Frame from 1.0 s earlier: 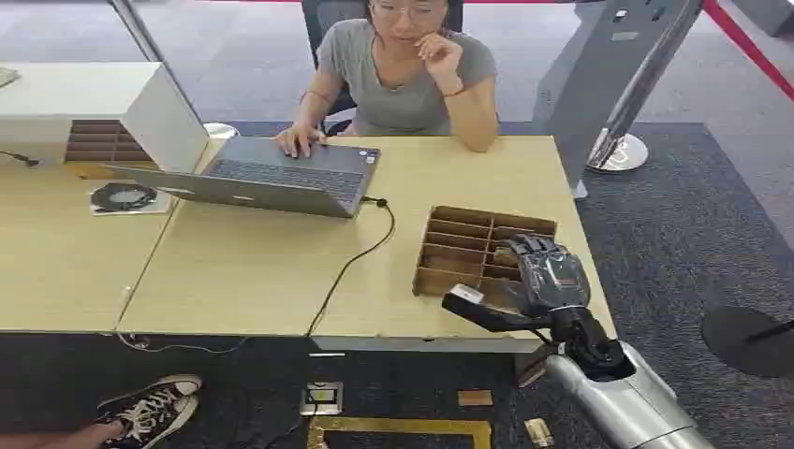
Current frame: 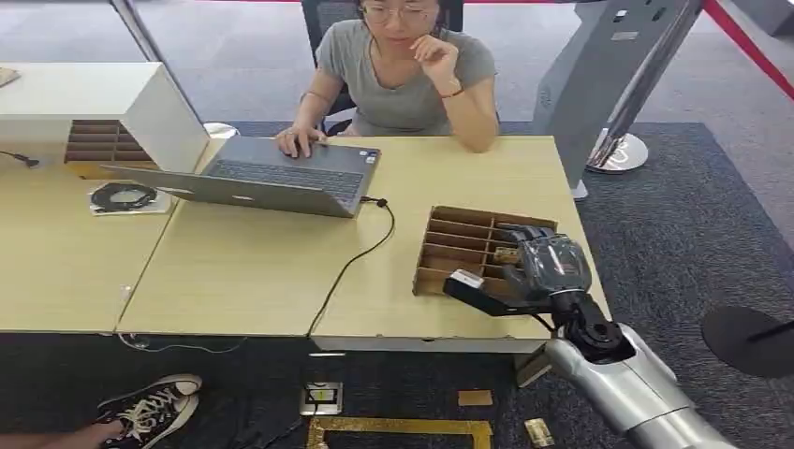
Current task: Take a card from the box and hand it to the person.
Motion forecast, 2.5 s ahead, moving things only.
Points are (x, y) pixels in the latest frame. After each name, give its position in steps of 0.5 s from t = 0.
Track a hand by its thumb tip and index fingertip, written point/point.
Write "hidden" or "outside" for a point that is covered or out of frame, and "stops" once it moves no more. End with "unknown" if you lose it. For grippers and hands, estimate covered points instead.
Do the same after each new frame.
small tan card: (514, 257) (513, 258) (512, 259) (510, 241) (507, 208) (504, 176)
robot hand: (505, 267)/(501, 229) (505, 267)/(503, 239) (506, 264)/(505, 245) (504, 245)/(504, 228) (502, 214)/(500, 199) (499, 183)/(495, 170)
human hand on the right: (419, 53)/(411, 48) (419, 53)/(411, 48) (419, 53)/(411, 48) (426, 68)/(419, 67) (437, 95)/(434, 99) (447, 122)/(448, 131)

